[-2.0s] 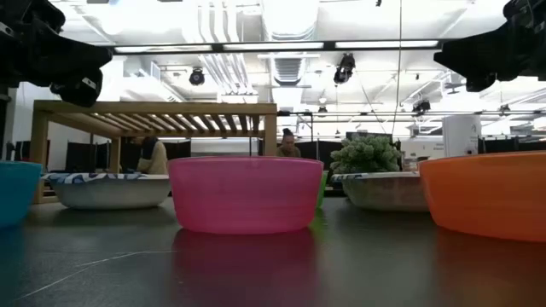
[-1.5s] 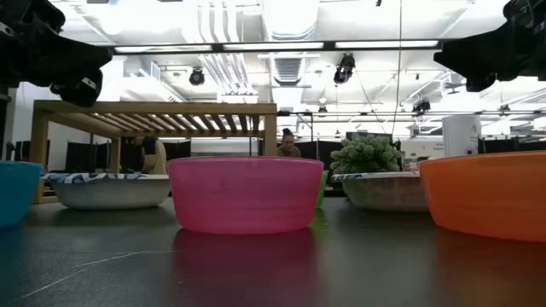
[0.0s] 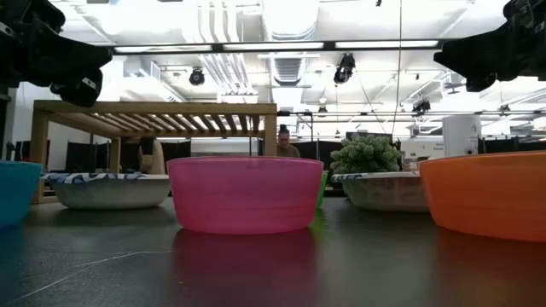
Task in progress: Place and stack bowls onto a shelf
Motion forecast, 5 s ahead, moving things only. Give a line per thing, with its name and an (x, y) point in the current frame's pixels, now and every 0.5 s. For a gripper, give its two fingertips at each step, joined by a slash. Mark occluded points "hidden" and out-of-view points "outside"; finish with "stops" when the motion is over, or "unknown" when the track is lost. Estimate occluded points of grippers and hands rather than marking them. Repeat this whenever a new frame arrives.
blue plastic bowl: (14, 194) (14, 194) (14, 194) (14, 194) (14, 194) (14, 194) (14, 194) (46, 107) (106, 32) (175, 61) (142, 96)
left gripper: (112, 56)/(110, 52) outside outside outside outside outside outside outside outside (156, 52)/(159, 50) (125, 88)/(128, 86)
right gripper: (433, 59)/(434, 55) (432, 36)/(435, 25) (431, 15)/(435, 1) (431, 7)/(434, 0) (434, 3)/(436, 0) (433, 4)/(435, 0) stops

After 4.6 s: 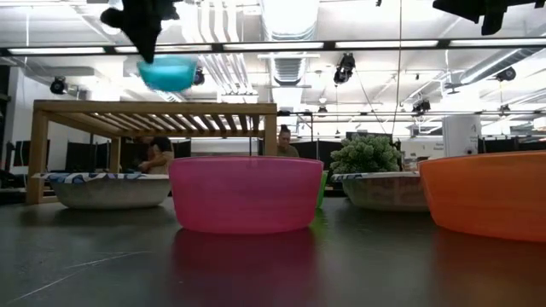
blue plastic bowl: (167, 73) (141, 96) (133, 99) stops
left gripper: (148, 64)/(151, 61) (124, 89)/(127, 87) (119, 94)/(122, 93) (115, 98)/(121, 95) (111, 101)/(119, 98) (133, 75)/(139, 71) (165, 43)/(169, 38) (188, 50)/(195, 45) (207, 47)/(216, 42) (188, 27)/(192, 24) (154, 41)/(159, 35)
right gripper: (432, 7)/(434, 3) (432, 7)/(434, 3) (432, 7)/(434, 3) (432, 7)/(434, 3) (432, 8)/(433, 3) (431, 8)/(433, 4) (431, 9)/(433, 4) (431, 9)/(433, 5) (424, 2)/(427, 0) outside (363, 11)/(361, 7)

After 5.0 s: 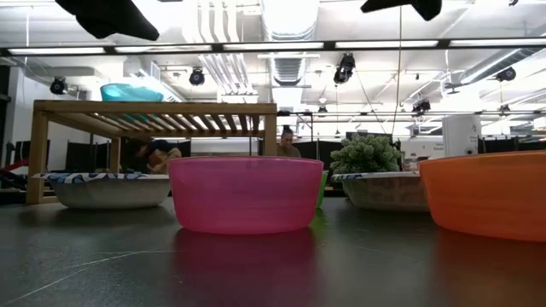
right gripper: (363, 11)/(361, 7) (361, 59)/(349, 48) (383, 150)/(373, 146) (381, 161)/(371, 161) (372, 169)/(362, 171) (370, 174)/(365, 175) (370, 171)/(365, 172) (367, 175)/(362, 177) (363, 179)/(359, 182) (366, 173)/(356, 172) (371, 178)/(359, 186)

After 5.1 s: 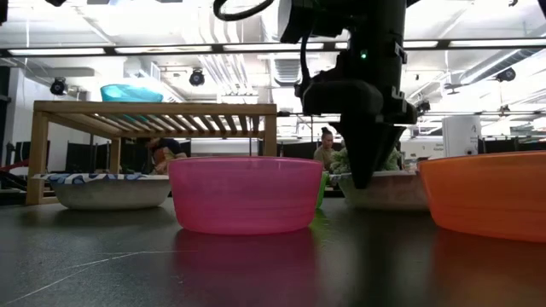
patterned white paper bowl: (392, 190) (383, 127) (315, 60) (259, 49) (241, 72) (238, 79) (228, 94) (223, 97) (210, 98) stops
right gripper: (372, 180)/(360, 189) (358, 96)/(351, 102) (301, 25)/(297, 28) (252, 19)/(250, 22) (231, 46)/(232, 51) (227, 55)/(231, 59) (230, 69)/(243, 73) (267, 71)/(274, 75) (244, 91)/(247, 95) (277, 77)/(282, 80) (328, 59)/(333, 63)

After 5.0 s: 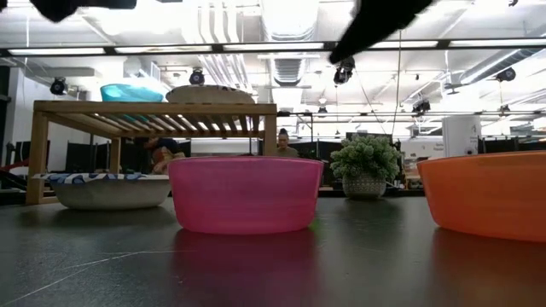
patterned white paper bowl: (109, 190) (109, 190) (109, 190) (109, 187) (106, 168) (193, 40) (216, 29) (216, 61) (214, 76) (212, 79) (212, 80)
left gripper: (133, 8)/(136, 3) (128, 112)/(133, 108) (118, 162)/(127, 164) (117, 178)/(126, 174) (115, 148)/(121, 143) outside (216, 16)/(219, 13) (218, 47)/(221, 44) (219, 64)/(222, 61) (212, 67)/(214, 61) (200, 48)/(203, 43)

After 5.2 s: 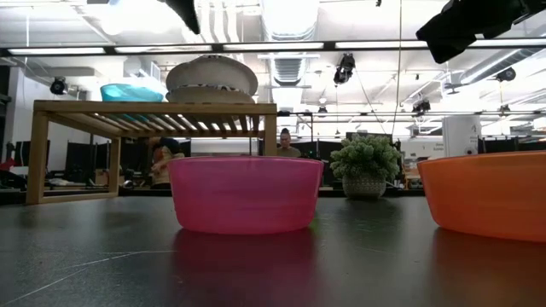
patterned white paper bowl: (212, 80) (211, 87) (211, 95) stops
green plastic bowl: hidden hidden hidden hidden hidden hidden hidden hidden hidden (260, 112) (235, 26)
left gripper: (196, 35)/(200, 31) (206, 48)/(209, 44) (216, 61)/(219, 58) (241, 42)/(246, 37) (266, 105)/(272, 101) (271, 130)/(278, 125) (275, 155)/(284, 150) (280, 181)/(290, 175) (284, 177)/(288, 173) (263, 100)/(268, 97) (229, 3)/(233, 1)

